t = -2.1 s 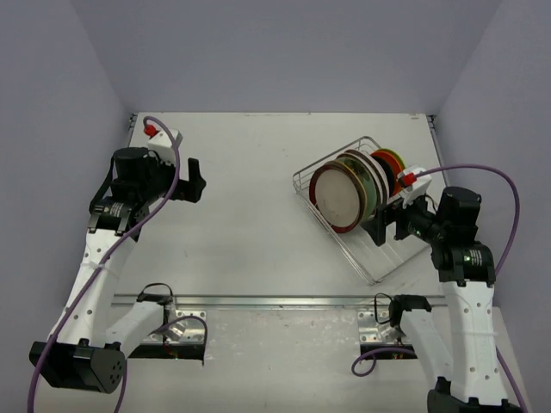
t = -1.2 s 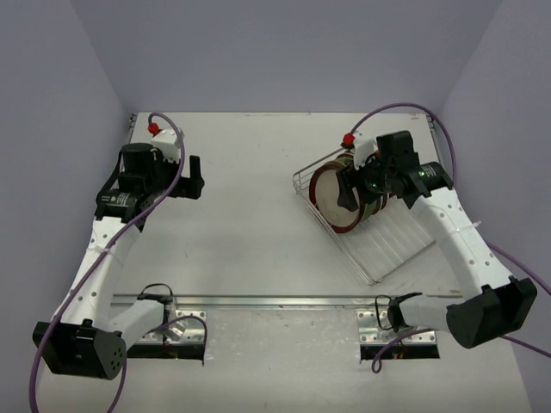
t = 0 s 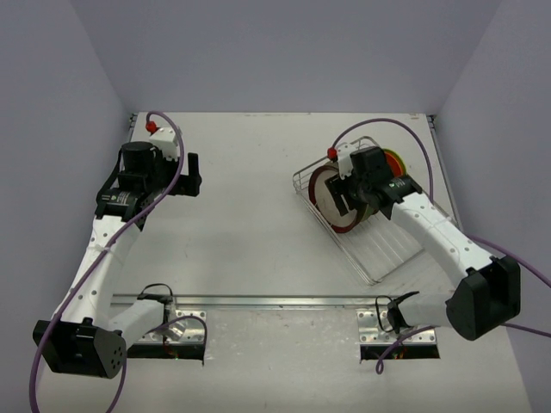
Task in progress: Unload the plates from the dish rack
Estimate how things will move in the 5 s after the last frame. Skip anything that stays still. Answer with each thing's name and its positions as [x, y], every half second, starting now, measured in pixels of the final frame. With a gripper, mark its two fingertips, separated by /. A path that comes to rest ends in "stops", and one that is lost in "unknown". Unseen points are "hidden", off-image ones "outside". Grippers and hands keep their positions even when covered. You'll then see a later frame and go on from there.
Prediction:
cream plate with dark red rim: [336, 198] [332, 200] [334, 199] [340, 192] [327, 186] [294, 196] [278, 194] [258, 183] [202, 153] [186, 162] [183, 162]
robot's left gripper: [168, 173]/[200, 180] [167, 171]/[199, 178] [167, 173]/[199, 180] [167, 173]/[198, 179] [181, 172]/[210, 182] [230, 175]/[243, 190] [255, 188]/[258, 197] [245, 188]/[245, 189] [178, 151]/[179, 150] [176, 168]/[178, 166] [162, 173]/[169, 167]
robot's right gripper: [338, 205]/[357, 194] [331, 202]/[340, 197] [339, 203]/[344, 200] [346, 186]/[351, 183] [340, 179]/[345, 176] [304, 190]/[307, 187] [287, 187]/[288, 185] [281, 184]/[288, 178] [308, 162]/[322, 159] [311, 170]/[326, 167] [312, 172]/[328, 169]

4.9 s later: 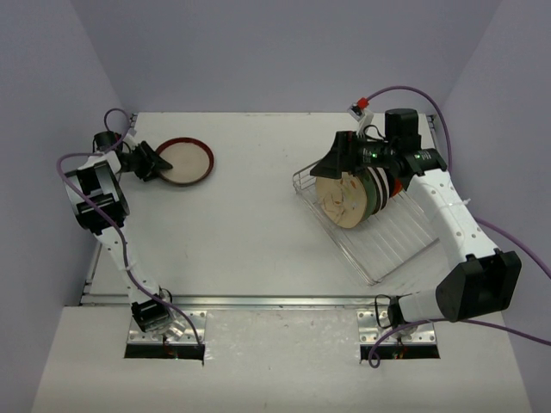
beige plate with bird design: [342, 194] [342, 194] [342, 194] [342, 194] [342, 194] [347, 181] [316, 176] [299, 185] [281, 182] [240, 162] [193, 158]
robot's left gripper: [167, 172]/[172, 167] [150, 168]/[159, 164] [167, 136]/[183, 140] [174, 144]/[195, 152] [176, 146]/[197, 155] [179, 148]/[200, 157] [221, 147]/[237, 162] [264, 176]/[271, 188] [270, 188]/[271, 189] [209, 157]/[210, 157] [157, 166]/[158, 164]
robot's right gripper: [312, 172]/[327, 169] [319, 170]/[339, 167] [349, 181]/[362, 175] [347, 191]/[358, 185] [350, 189]/[353, 187] [358, 175]/[361, 173] [331, 168]/[334, 166] [310, 179]/[312, 177] [303, 184]/[310, 178] [302, 176]/[321, 164] [307, 174]/[327, 163]

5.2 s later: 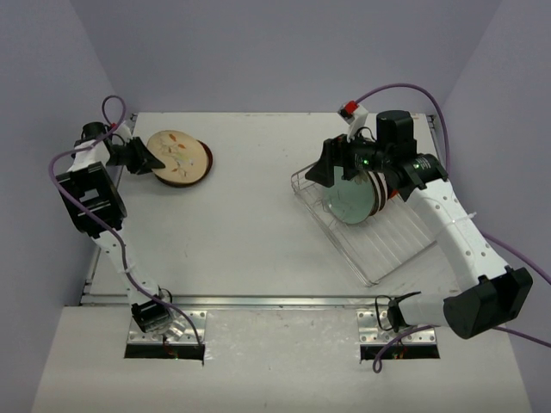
robot's left gripper: [164, 167]/[165, 166] [171, 168]/[172, 167] [165, 172]/[169, 166] [135, 164]/[149, 161] [193, 144]/[210, 152] stops
robot's right gripper: [307, 175]/[327, 163] [307, 176]/[327, 164] [306, 176]/[326, 165] [314, 170]/[338, 160] [347, 182]/[364, 173] [348, 207]/[366, 194] [353, 210]/[371, 198] [358, 212]/[378, 202] [356, 213]/[376, 202] [354, 198]/[374, 192] [354, 194]/[369, 189]

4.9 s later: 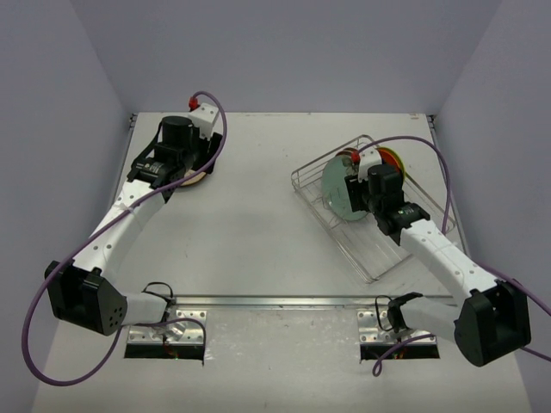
mint green plate with flower: [347, 188] [341, 186] [337, 187] [343, 185] [347, 174] [333, 172] [321, 180] [308, 189] [288, 183] [226, 154] [182, 151]
robot's left gripper: [193, 147]/[211, 156] [193, 147]/[211, 156] [194, 147]/[212, 156] [190, 145]/[220, 159] [197, 146]/[226, 161] [240, 149]/[259, 164] [265, 166]/[277, 173] [286, 184]/[290, 189] [279, 188]/[280, 189] [175, 140]/[176, 139] [173, 162]/[174, 161]
robot's right gripper: [354, 195]/[371, 190] [348, 193]/[356, 189] [351, 191]/[352, 190] [359, 183]/[361, 183] [364, 168]/[365, 168] [353, 160]/[353, 160] [334, 173]/[335, 173] [328, 176]/[328, 176] [320, 176]/[336, 171] [326, 167]/[352, 162] [328, 167]/[354, 161]

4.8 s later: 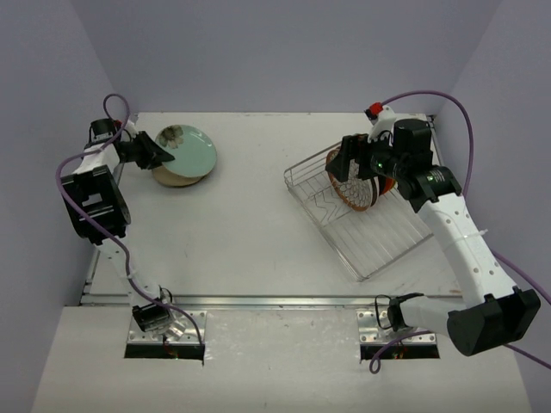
mint green plate with flower: [185, 151] [176, 152] [176, 158] [176, 160] stops
robot's left gripper: [173, 159]/[174, 158] [165, 162]/[166, 161] [163, 169]/[165, 166] [159, 173]/[169, 165] [157, 172]/[178, 168] [143, 172]/[170, 172] [178, 132]/[207, 147] [180, 141]/[210, 156] stops
robot's right gripper: [328, 166]/[354, 161] [328, 168]/[354, 162] [327, 170]/[353, 164] [327, 171]/[353, 165] [328, 171]/[353, 166] [330, 172]/[357, 166] [353, 169]/[368, 163] [349, 171]/[361, 162] [349, 171]/[359, 162] [353, 166]/[355, 164] [346, 172]/[347, 171]

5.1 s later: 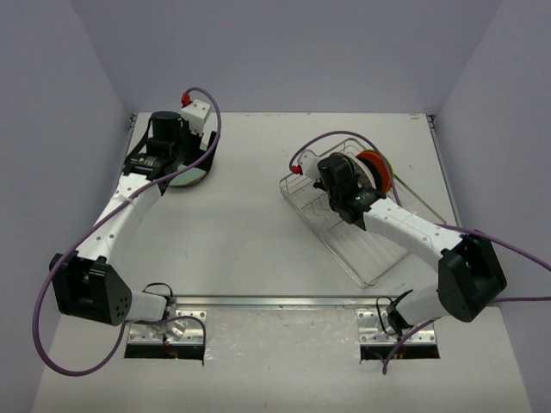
petal-patterned plate with brown rim: [343, 185] hidden [342, 176] [307, 183] [290, 184] [283, 183] [268, 176] [193, 143] [181, 156] stops
robot's left gripper: [180, 140]/[210, 155] [179, 140]/[209, 154] [187, 131]/[217, 144] [234, 148]/[249, 162] [248, 169]/[258, 181] [261, 183]/[264, 187] [249, 180]/[250, 180] [175, 153]/[176, 153] [168, 169]/[169, 168] [161, 169]/[169, 160] [128, 156]/[150, 152]
robot's right gripper: [345, 173]/[346, 172] [346, 158]/[347, 157] [341, 138]/[342, 137] [317, 163]/[318, 162] [300, 170]/[301, 169] [297, 164]/[298, 164] [287, 162]/[306, 154] [314, 152]/[341, 145] [321, 163]/[348, 154] [321, 166]/[348, 157] [336, 163]/[362, 152]

